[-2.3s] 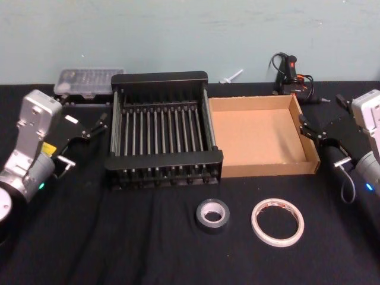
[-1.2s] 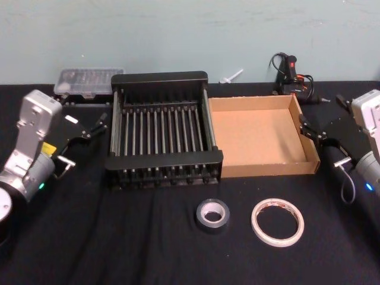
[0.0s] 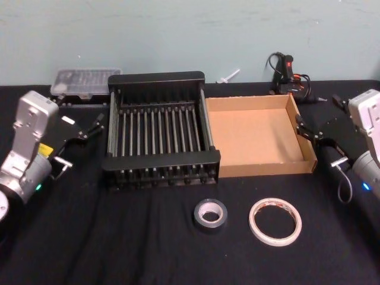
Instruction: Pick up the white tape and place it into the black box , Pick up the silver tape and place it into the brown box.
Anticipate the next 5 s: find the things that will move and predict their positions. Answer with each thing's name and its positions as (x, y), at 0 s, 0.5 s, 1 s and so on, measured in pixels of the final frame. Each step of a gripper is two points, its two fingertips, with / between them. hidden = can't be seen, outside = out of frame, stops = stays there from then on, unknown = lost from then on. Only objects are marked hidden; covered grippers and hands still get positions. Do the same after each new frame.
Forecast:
robot's right gripper: (301, 115)/(336, 99) (300, 119)/(334, 102) (299, 133)/(334, 115) (294, 165)/(326, 146) (291, 194)/(321, 175) (286, 207)/(316, 187) (283, 215)/(312, 196) (279, 215)/(308, 196) (274, 213)/(302, 193) stops

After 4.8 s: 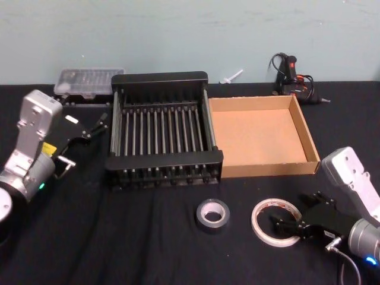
white tape roll: (277, 223) (277, 223) (277, 223) (276, 223) (276, 219) (280, 196) (284, 172) (280, 141) (262, 114) (231, 97) (199, 92)
robot's right gripper: (274, 216)/(302, 196) (274, 216)/(302, 196) (277, 212)/(297, 199) (285, 208)/(292, 203) (288, 207)/(291, 205) (290, 191)/(294, 189) (301, 155)/(305, 153) (300, 125)/(304, 124) (281, 98)/(284, 96) (248, 78)/(252, 76) (212, 73)/(215, 70)

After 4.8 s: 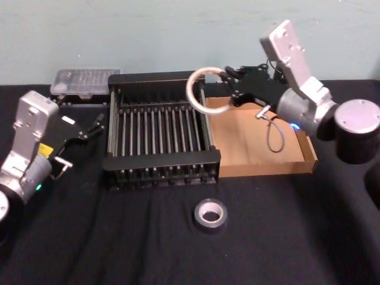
white tape roll: (210, 91) (181, 95) (175, 108) (175, 110) (176, 132) stops
robot's right gripper: (226, 73)/(229, 71) (194, 78)/(197, 75) (185, 91)/(188, 88) (185, 93)/(188, 90) (179, 96)/(190, 85) (174, 101)/(196, 80) (175, 100)/(199, 77) (195, 98)/(220, 75) (217, 119)/(244, 95) (226, 156)/(253, 132) (217, 193)/(241, 169)

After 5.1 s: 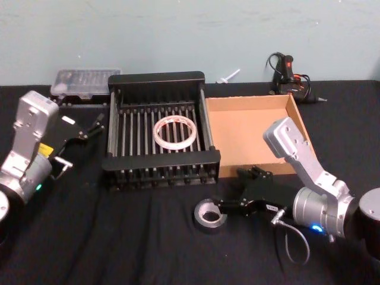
silver tape roll: (212, 216) (212, 216) (212, 216) (212, 216) (212, 216) (211, 214) (213, 211) (220, 204) (227, 197) (243, 163) (251, 133)
robot's right gripper: (215, 197)/(240, 173) (211, 203)/(234, 180) (209, 205)/(232, 182) (207, 208)/(230, 184) (208, 209)/(230, 185) (209, 207)/(228, 187) (215, 201)/(224, 192) (218, 199)/(222, 194) (226, 188)/(230, 183) (250, 153)/(254, 149) (263, 113)/(269, 110)

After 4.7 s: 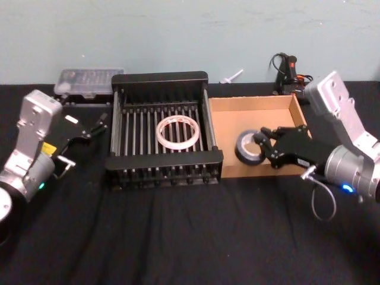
silver tape roll: (251, 147) (252, 124) (252, 113) (251, 121) (249, 131) stops
robot's right gripper: (256, 136)/(261, 132) (263, 103)/(268, 100) (257, 105)/(262, 103) (257, 109)/(262, 107) (251, 111)/(266, 104) (245, 114)/(272, 101) (244, 114)/(273, 101) (248, 106)/(278, 93) (269, 98)/(304, 84) (272, 108)/(307, 94) (272, 107)/(308, 93)

